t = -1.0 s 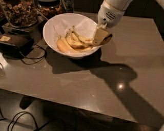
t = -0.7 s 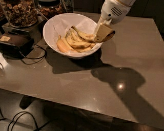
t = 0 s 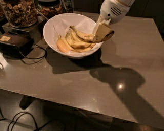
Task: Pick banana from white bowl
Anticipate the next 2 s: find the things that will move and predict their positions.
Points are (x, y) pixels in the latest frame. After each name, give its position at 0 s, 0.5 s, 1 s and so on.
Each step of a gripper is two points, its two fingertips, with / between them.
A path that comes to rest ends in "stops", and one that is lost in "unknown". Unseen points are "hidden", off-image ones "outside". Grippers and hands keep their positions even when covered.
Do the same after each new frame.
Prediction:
spotted yellow banana: (92, 36) (88, 37) (87, 39) (84, 43) (80, 47)
robot gripper: (95, 42)/(94, 35) (92, 44)/(91, 36) (90, 46)/(89, 37) (88, 50)/(87, 41) (86, 55)/(84, 45)

